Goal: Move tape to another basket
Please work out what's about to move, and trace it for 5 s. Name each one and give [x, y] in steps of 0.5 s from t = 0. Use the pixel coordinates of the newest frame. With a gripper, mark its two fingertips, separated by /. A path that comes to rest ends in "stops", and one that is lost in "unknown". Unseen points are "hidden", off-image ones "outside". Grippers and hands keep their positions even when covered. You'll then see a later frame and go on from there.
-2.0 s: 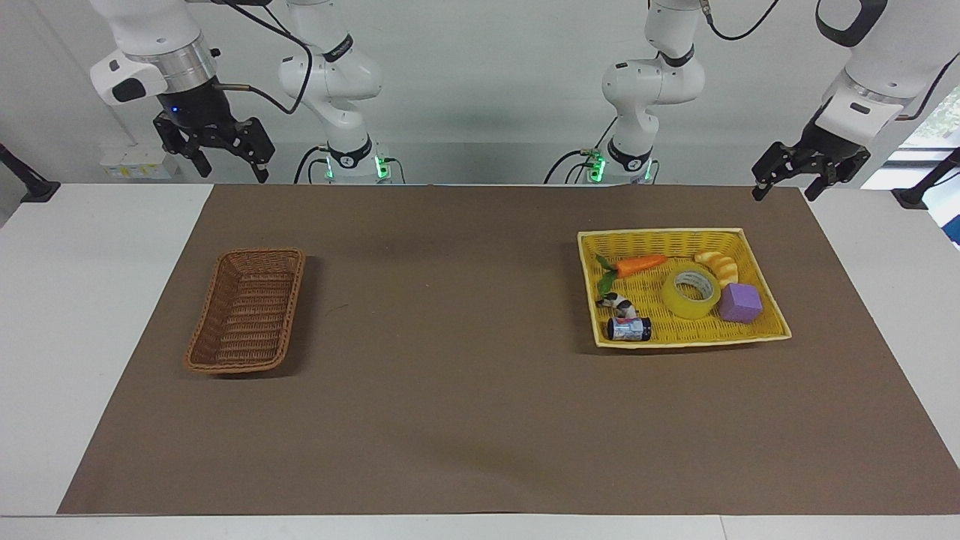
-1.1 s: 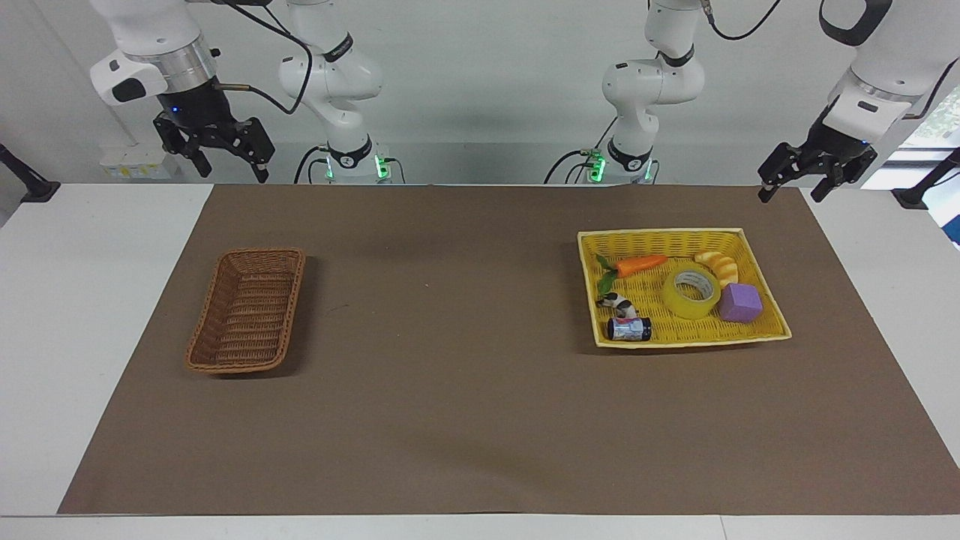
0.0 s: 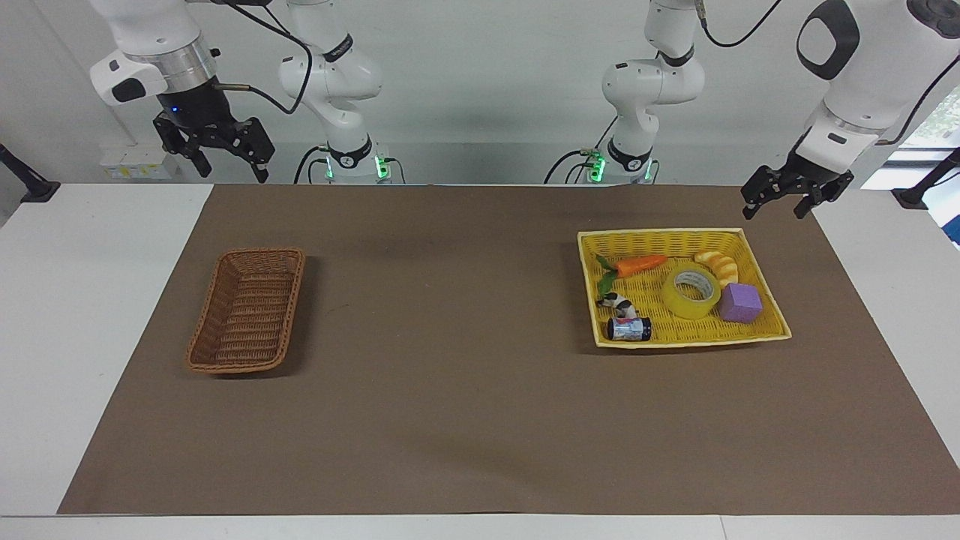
yellow tape roll: [691, 291] [691, 291] [691, 291] [691, 291] [691, 291] [691, 291] [691, 291] [691, 291] [691, 291] [689, 283] [668, 260]
robot's left gripper: [742, 220]/[789, 219] [724, 243]/[770, 242] [709, 272]/[750, 270] [695, 297]/[723, 296] [705, 292]/[713, 291] [712, 287]/[712, 287] [695, 285]/[706, 282] [701, 283]/[714, 278] [695, 289]/[717, 280] [698, 284]/[706, 281] [693, 264]/[702, 262]

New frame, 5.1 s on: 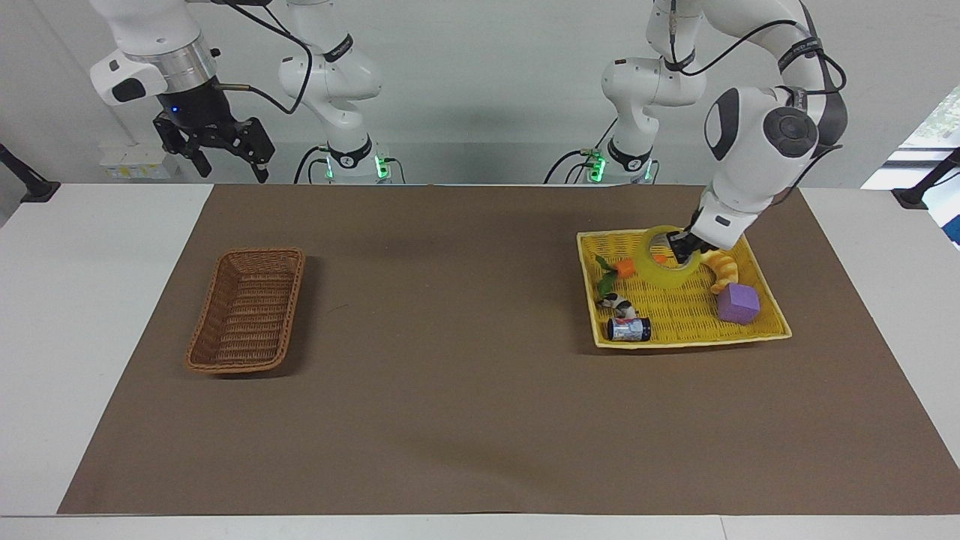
yellow tape roll: [665, 256] [597, 249] [550, 237] [542, 191] [550, 168] [550, 163] [547, 161] [542, 164] [533, 175] [518, 182] [474, 201]
robot's left gripper: [684, 262]/[694, 260] [589, 257]/[599, 257] [542, 223]/[551, 225] [553, 188]/[560, 193] [554, 181]/[561, 186] [551, 180]/[558, 185] [547, 177]/[554, 182] [541, 184]/[548, 188] [533, 189]/[540, 192] [529, 186]/[539, 191] [547, 167]/[574, 182]
robot's right gripper: [208, 173]/[262, 178] [208, 173]/[262, 178] [208, 167]/[262, 172] [274, 174]/[327, 167] [358, 180]/[404, 164] [459, 189]/[501, 178] [495, 185]/[532, 176] [505, 176]/[545, 158] [506, 172]/[542, 155] [514, 175]/[530, 168] [498, 190]/[498, 190]

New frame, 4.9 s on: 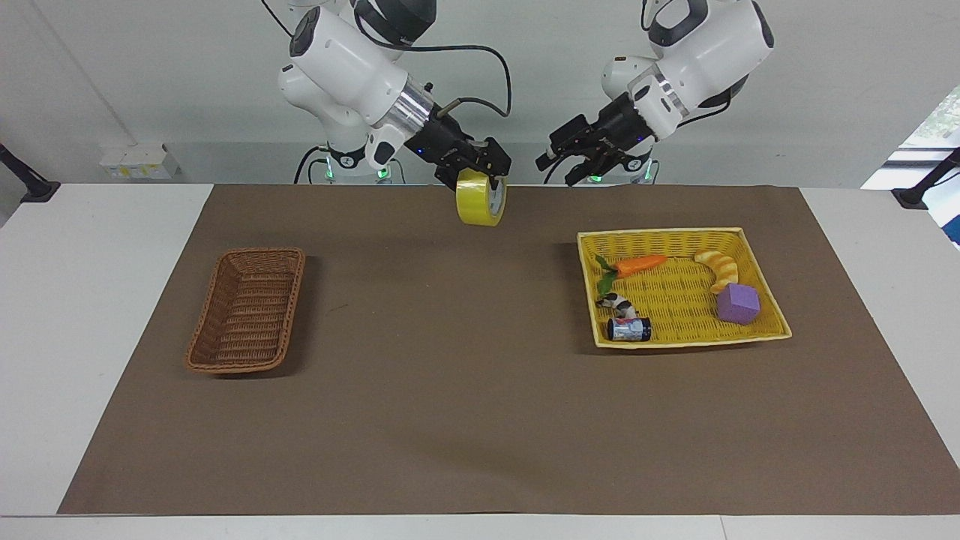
yellow tape roll: [480, 198] [441, 219] [301, 254] [251, 277] [242, 291] [244, 300] [260, 300] [264, 299] stops
robot's left gripper: [539, 169]/[565, 183] [592, 175]/[624, 184] [664, 191]/[708, 190] [733, 196]/[782, 197] [734, 197]/[784, 197] [764, 209]/[817, 208] [764, 220]/[815, 219] [763, 220]/[815, 219] [766, 205]/[818, 204] stops
robot's right gripper: [500, 188]/[501, 188] [418, 228]/[418, 228] [301, 253]/[301, 253] [266, 272]/[266, 272] [256, 292]/[256, 292] [252, 294]/[264, 293] [247, 295]/[291, 292] [250, 293]/[298, 293] [259, 238]/[308, 245] [198, 158]/[247, 167] [207, 164]/[255, 173]

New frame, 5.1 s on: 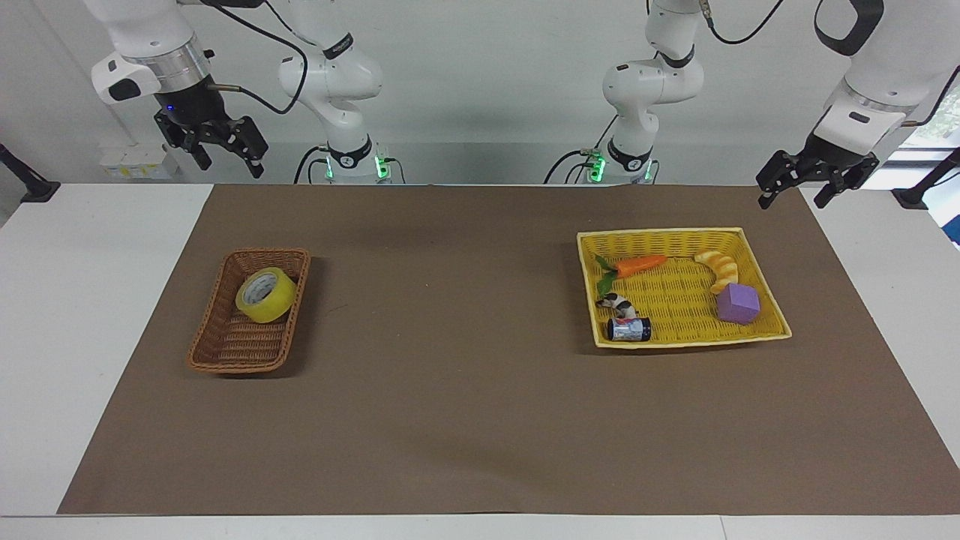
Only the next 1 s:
robot's right gripper: [208, 166]/[257, 174] [222, 162]/[276, 166] [219, 160]/[272, 164]

